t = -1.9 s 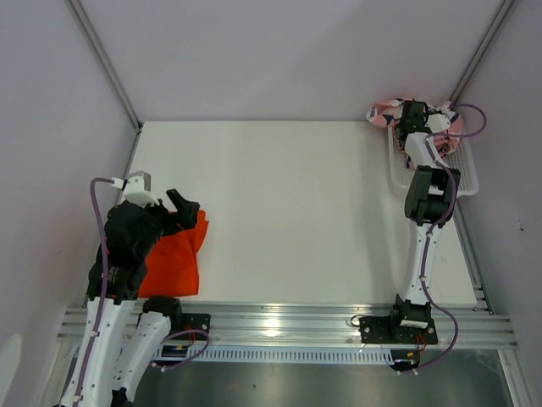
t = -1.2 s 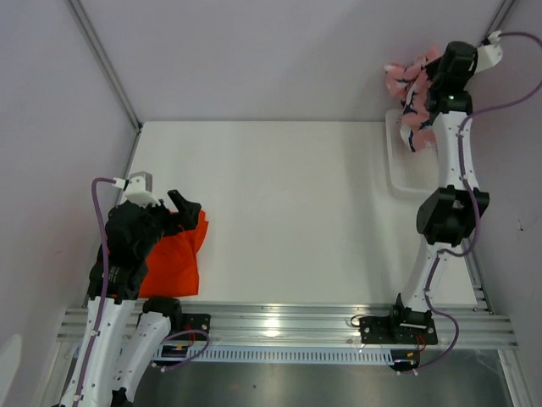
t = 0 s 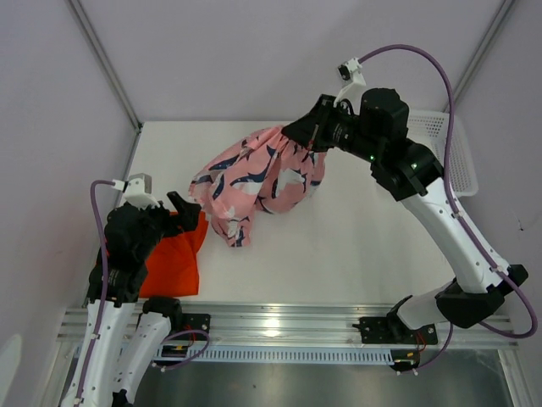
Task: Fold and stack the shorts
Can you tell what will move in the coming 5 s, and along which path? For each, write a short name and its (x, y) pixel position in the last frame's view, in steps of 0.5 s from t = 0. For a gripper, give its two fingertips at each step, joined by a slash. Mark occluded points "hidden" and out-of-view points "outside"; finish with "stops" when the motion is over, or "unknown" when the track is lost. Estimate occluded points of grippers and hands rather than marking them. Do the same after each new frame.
pink shark-print shorts: (257, 180) (270, 223) (277, 248) (277, 248) (277, 248) (277, 248) (277, 248) (281, 235) (291, 232) (294, 237) (294, 237)
robot's left gripper: (170, 210)/(199, 205) (170, 210)/(198, 205) (172, 210)/(200, 205) (182, 212)/(209, 208) (183, 213)/(210, 208) (184, 213)/(211, 209) (185, 213)/(211, 209) (192, 211)/(218, 207) (240, 233)/(262, 232) (260, 224)/(284, 225) (266, 228)/(288, 230)
robot's right gripper: (283, 130)/(283, 130) (275, 242)/(289, 236) (299, 222)/(318, 216) (303, 238)/(319, 235) (297, 246)/(309, 243) (287, 236)/(301, 232) (288, 224)/(288, 224) (317, 180)/(317, 180) (341, 235)/(341, 235) (327, 275)/(329, 275) (325, 265)/(338, 265)

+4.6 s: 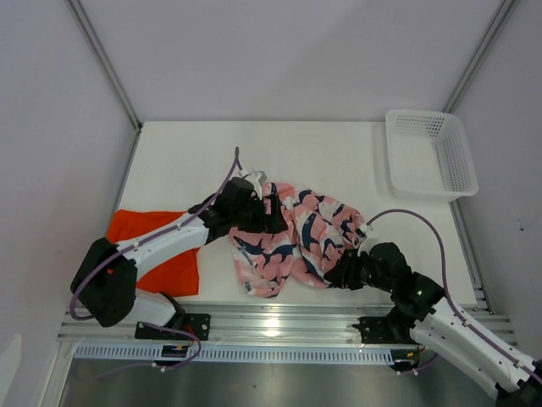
pink shark-print shorts: (294, 237) (294, 237) (293, 237) (305, 234) (316, 229) (316, 229) (316, 229) (317, 229) (319, 227) (318, 227) (315, 225)
robot's left gripper: (262, 226)/(287, 227) (266, 228)/(287, 230) (270, 230)/(278, 231) (254, 223)/(279, 227) (256, 244)/(275, 250) (268, 248)/(286, 258) (276, 249)/(287, 256) (282, 248)/(290, 252) (293, 248)/(293, 248) (278, 229)/(278, 229) (258, 216)/(258, 216)
robot's right gripper: (325, 276)/(331, 275) (325, 264)/(337, 264) (329, 253)/(329, 253) (368, 196)/(368, 196) (364, 197)/(364, 197) (363, 198)/(363, 198) (362, 198)/(362, 198) (362, 199)/(362, 199) (363, 199)/(363, 199) (367, 197)/(367, 197) (368, 188)/(368, 188)

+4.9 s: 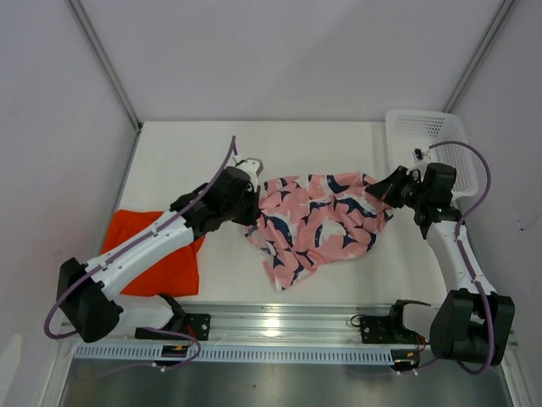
pink shark-print shorts: (315, 223) (316, 230) (316, 230) (316, 230) (316, 230) (316, 229) (304, 201) (344, 233) (385, 264) (365, 241) (364, 233)
robot's left gripper: (260, 215)/(260, 215) (255, 252)/(255, 252) (249, 246)/(269, 252) (251, 245)/(275, 254) (267, 246)/(270, 247) (262, 246)/(262, 246) (235, 193)/(235, 193) (106, 183)/(106, 183) (119, 171)/(121, 172) (237, 231)/(253, 246) (269, 236)/(285, 257)
robot's right gripper: (367, 188)/(367, 188) (366, 192)/(366, 192) (365, 192)/(365, 192) (364, 192)/(364, 192) (364, 192)/(364, 192) (364, 191)/(364, 191) (371, 156)/(371, 156) (399, 188)/(399, 188) (403, 173)/(403, 173) (388, 150)/(388, 150) (386, 149)/(386, 149)

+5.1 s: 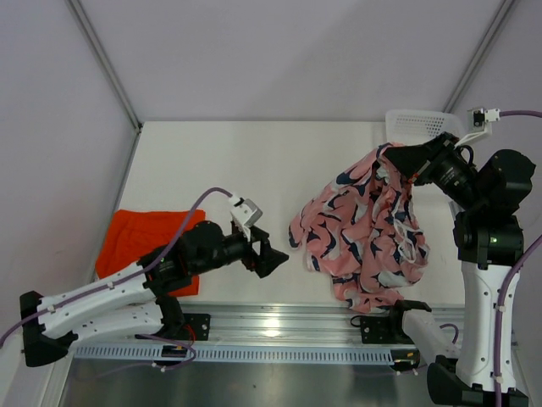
pink shark-print shorts: (364, 232) (364, 232) (364, 232) (356, 229) (289, 222) (300, 256) (306, 253) (307, 229) (307, 249) (310, 264) (299, 272)
robot's left gripper: (269, 235)/(288, 255) (282, 232)/(304, 250) (284, 229)/(304, 241) (290, 215)/(290, 215) (206, 195)/(206, 195) (148, 223)/(148, 223) (234, 174)/(234, 174) (240, 174)/(240, 174) (164, 196)/(164, 196) (210, 128)/(210, 128) (240, 194)/(240, 194)
robot's right gripper: (386, 149)/(386, 149) (385, 149)/(385, 149) (385, 150)/(385, 150) (377, 153)/(377, 153) (363, 176)/(363, 176) (406, 220)/(406, 220) (357, 154)/(357, 154) (351, 148)/(351, 148) (393, 202)/(393, 202) (387, 134)/(387, 134) (339, 184)/(339, 184)

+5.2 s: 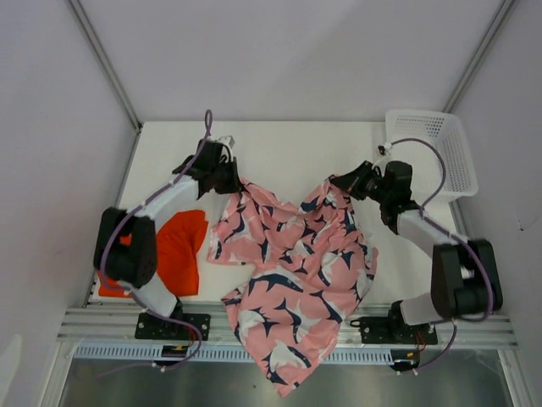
pink shark-print shorts: (296, 275) (300, 172) (301, 169) (301, 169) (298, 171) (293, 175) (288, 183) (283, 193) stops
robot's left gripper: (242, 189)/(242, 189) (212, 129)/(235, 121) (210, 149)/(236, 142) (256, 205)/(283, 209) (256, 222)/(283, 228) (248, 221)/(276, 227) (236, 221)/(265, 226) (253, 251)/(279, 267) (255, 259)/(279, 278) (256, 259)/(280, 278) (260, 264)/(283, 284)
robot's right gripper: (333, 180)/(333, 180) (325, 93)/(339, 104) (337, 138)/(356, 149) (328, 210)/(347, 216) (329, 238)/(344, 241) (322, 250)/(322, 250) (264, 267)/(286, 261) (344, 206)/(357, 214) (358, 200)/(369, 211) (358, 190)/(367, 199) (358, 189)/(358, 189)

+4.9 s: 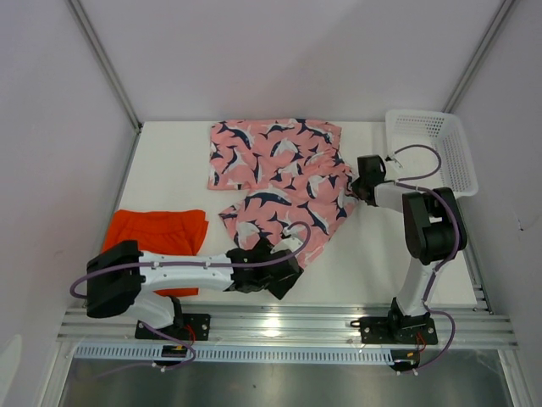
pink shark-print shorts: (281, 192) (282, 194) (282, 194) (283, 196) (284, 215) (297, 211) (297, 198) (300, 191) (301, 183) (299, 178) (297, 179)
robot's left gripper: (260, 263)/(283, 283) (267, 275)/(286, 296) (271, 274)/(283, 286) (275, 281)/(275, 281) (281, 308)/(281, 308) (258, 241)/(258, 241) (249, 176)/(249, 176) (251, 150)/(251, 150) (247, 136)/(247, 136) (237, 139)/(237, 139) (212, 146)/(235, 146)
robot's right gripper: (358, 188)/(359, 188) (359, 192)/(359, 192) (359, 192)/(359, 192) (360, 195)/(360, 195) (364, 225)/(364, 225) (386, 211)/(386, 211) (387, 184)/(387, 184) (387, 172)/(387, 172) (380, 152)/(380, 152) (361, 136)/(364, 139) (350, 124)/(367, 140)

